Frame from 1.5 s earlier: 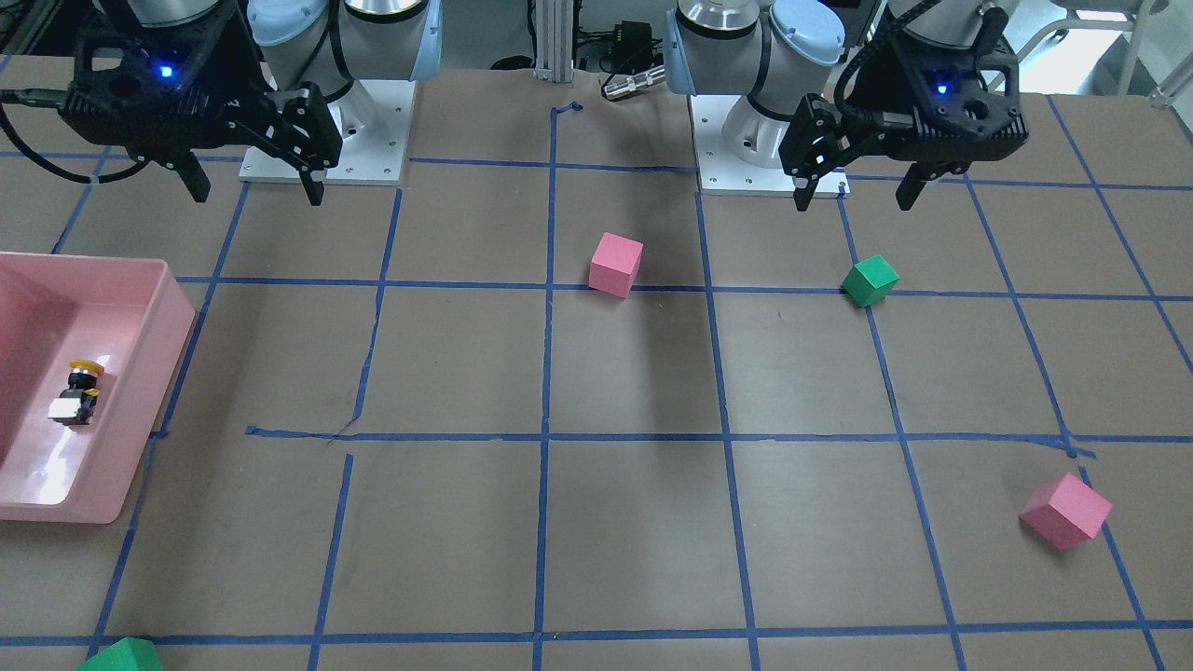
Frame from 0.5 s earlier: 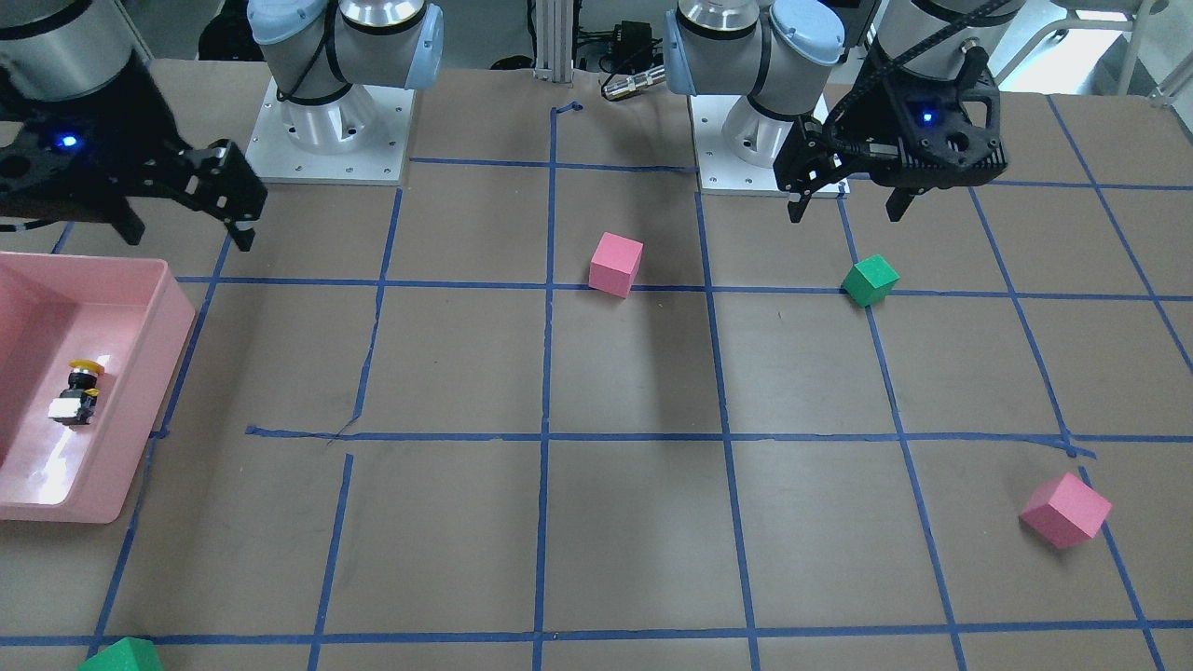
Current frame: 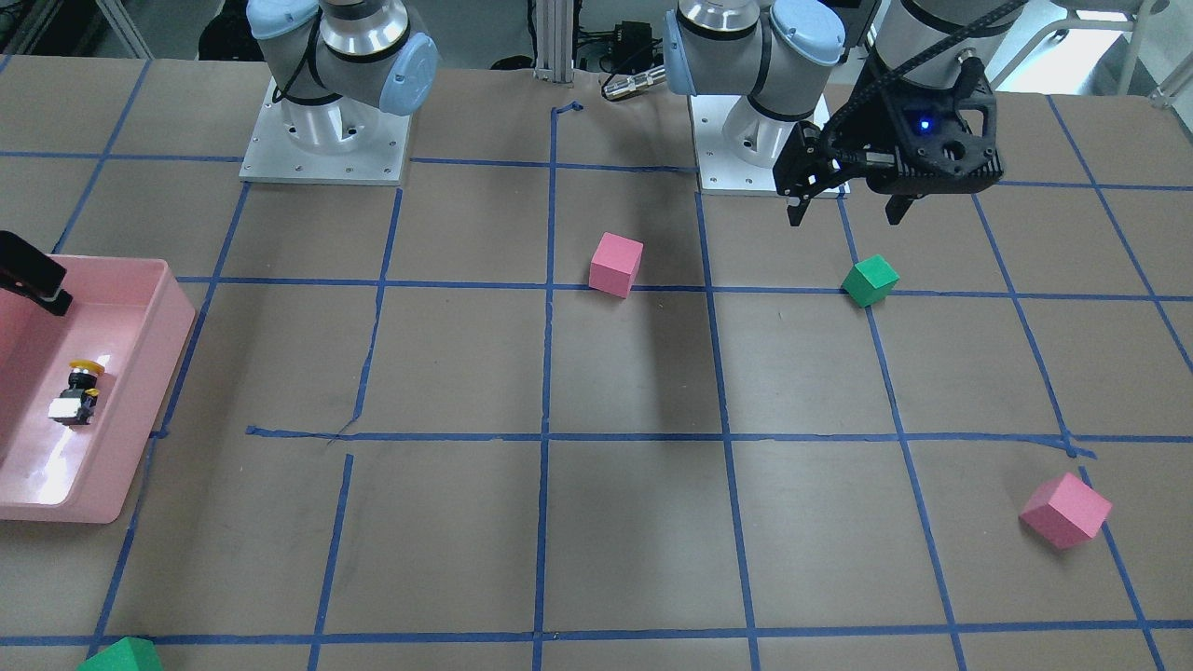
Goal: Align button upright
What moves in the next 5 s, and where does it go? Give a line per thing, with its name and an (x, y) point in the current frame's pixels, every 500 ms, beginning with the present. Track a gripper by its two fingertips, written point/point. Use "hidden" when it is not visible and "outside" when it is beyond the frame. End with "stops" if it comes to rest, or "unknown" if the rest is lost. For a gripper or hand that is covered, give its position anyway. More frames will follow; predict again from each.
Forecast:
robot's left gripper: (885, 219)/(796, 222) (879, 223)/(791, 225) (874, 221)/(788, 224) (867, 228)/(783, 230) (865, 229)/(781, 232) (861, 243)/(779, 245) (872, 244)/(789, 248) (878, 247)/(794, 251) (871, 242)/(786, 244) (870, 244)/(786, 246) (880, 253)/(799, 258)
robot's right gripper: (70, 307)/outside (54, 362)/outside (91, 365)/(25, 356) (101, 367)/(36, 360) (100, 373)/(35, 367) (89, 391)/(17, 391) (93, 390)/(21, 395) (100, 393)/(29, 400) (104, 401)/(33, 408) (109, 402)/(39, 409) (112, 401)/(47, 408)

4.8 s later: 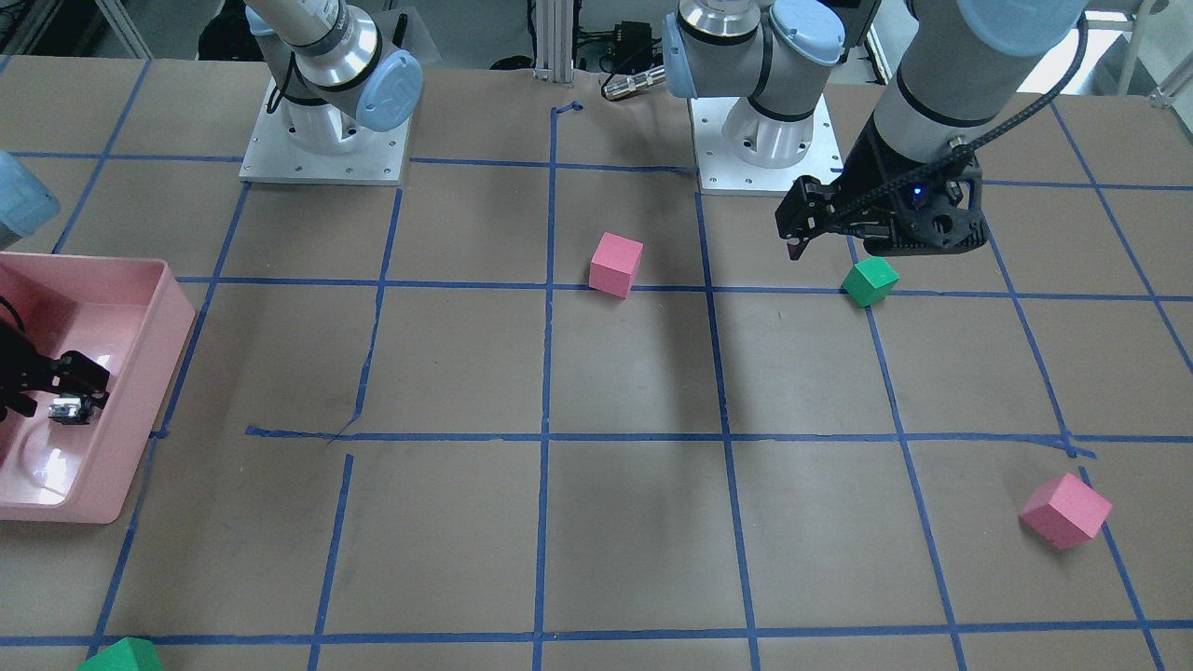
yellow-capped push button: (76, 393) (54, 391) (32, 388) (15, 386) hidden hidden hidden hidden hidden hidden hidden
robot's left gripper: (877, 248)/(795, 253) (885, 249)/(803, 254) (877, 228)/(794, 232) (821, 226)/(744, 222) (817, 226)/(742, 220) (824, 229)/(748, 226) (827, 233)/(751, 229) (834, 245)/(756, 241) (829, 242)/(752, 239) (812, 251)/(738, 245) (808, 248)/(735, 238)
robot's right gripper: (110, 402)/(43, 409) (101, 405)/(68, 408) (87, 407)/(56, 410) (24, 405)/outside (129, 394)/(89, 403) (341, 412)/(303, 417) (516, 437)/(483, 440) (569, 427)/(539, 430) (575, 418)/(546, 421) stops

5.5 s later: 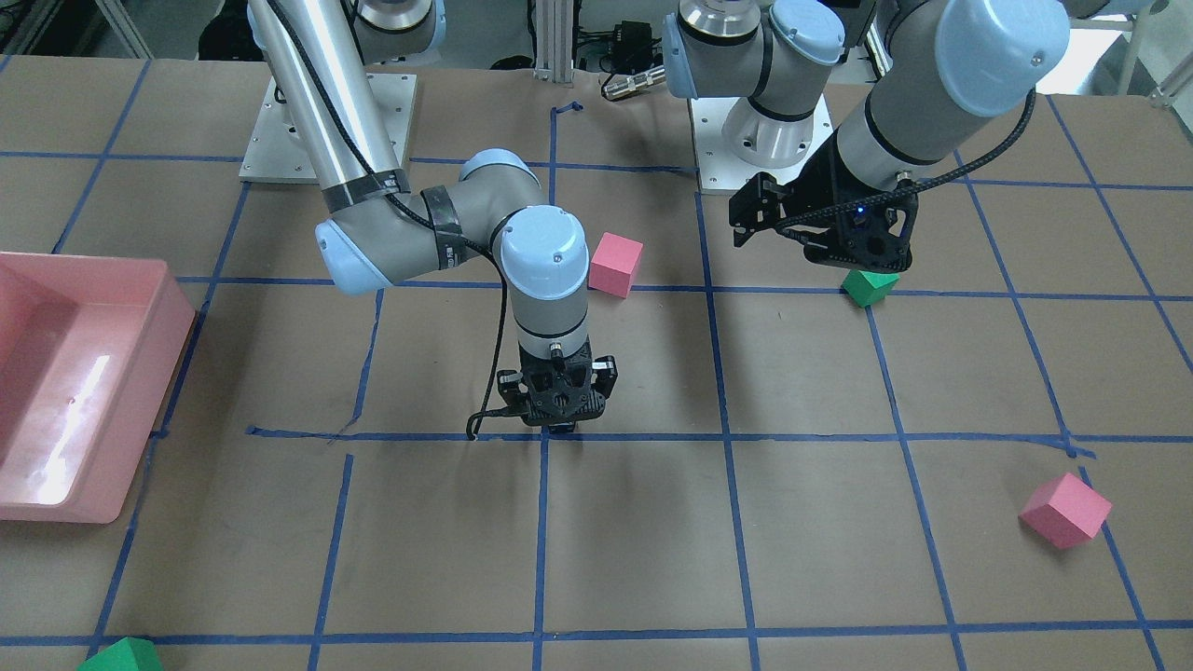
robot's left gripper: (812, 252)/(739, 242) (832, 262)/(758, 256) (802, 301)/(725, 301) (729, 341)/(654, 339) (649, 371)/(577, 368) (617, 375)/(550, 376) (606, 385)/(541, 387) (595, 388)/(534, 391) (580, 391)/(543, 393) (570, 394)/(548, 395) (558, 391)/(538, 398)
robot's right gripper: (585, 406)/(538, 413) (528, 377)/(453, 390) (405, 261)/(311, 273) (380, 221)/(277, 232) stops

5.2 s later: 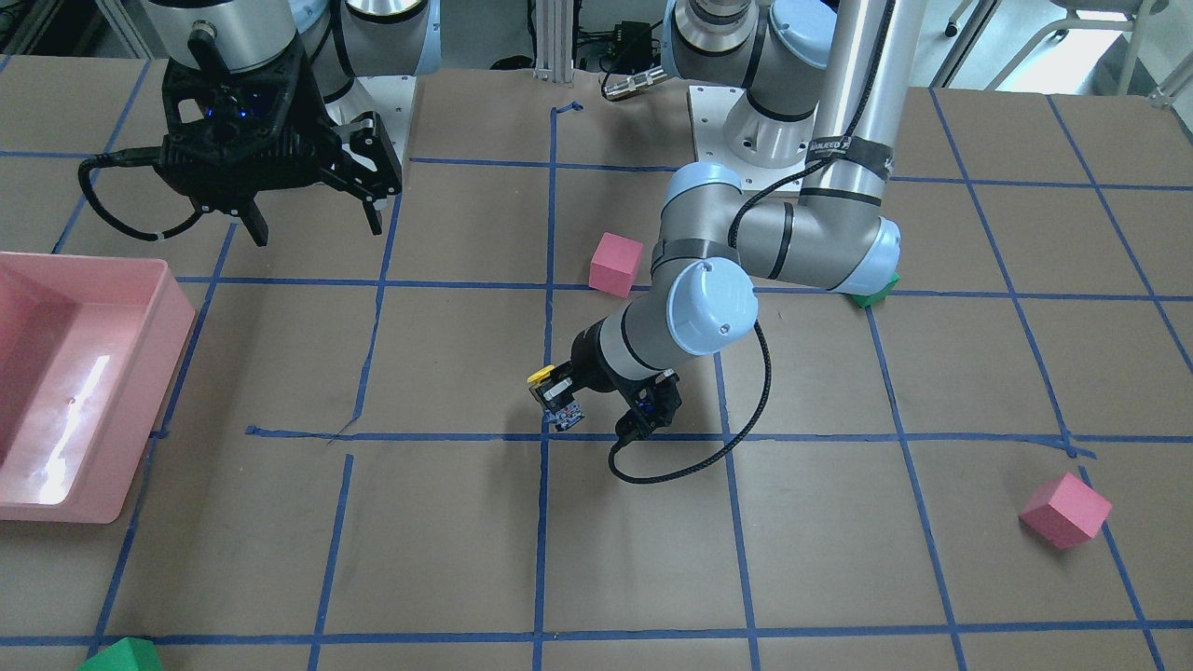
yellow-capped push button: (557, 397) (549, 387) (541, 377) (533, 367) (532, 373) (533, 377) stops
robot's left gripper: (553, 383)/(536, 395) (540, 369)/(529, 387) (533, 363)/(526, 384) (530, 354)/(523, 374) (525, 360)/(520, 381) (528, 366)/(523, 388) (531, 369)/(526, 390) (540, 356)/(529, 405) (570, 356)/(556, 416) (665, 389)/(650, 451) (787, 385)/(751, 435)

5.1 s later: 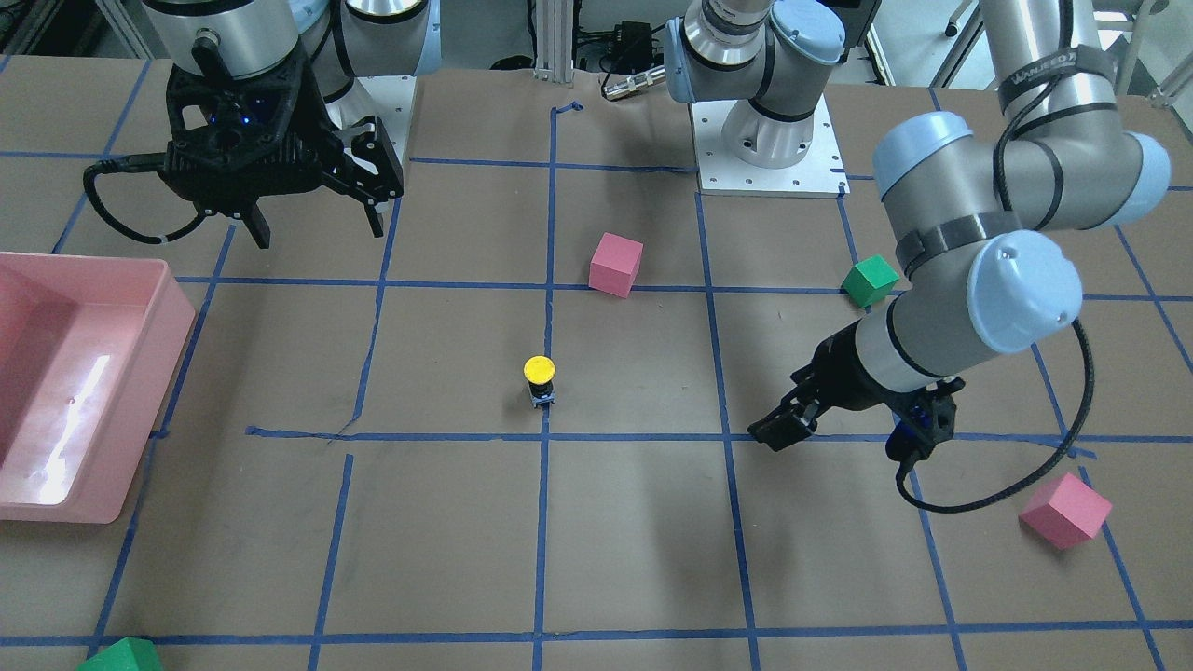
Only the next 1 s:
robot's left gripper: (813, 380)/(769, 426) (892, 321)/(816, 336) (886, 242)/(795, 245)

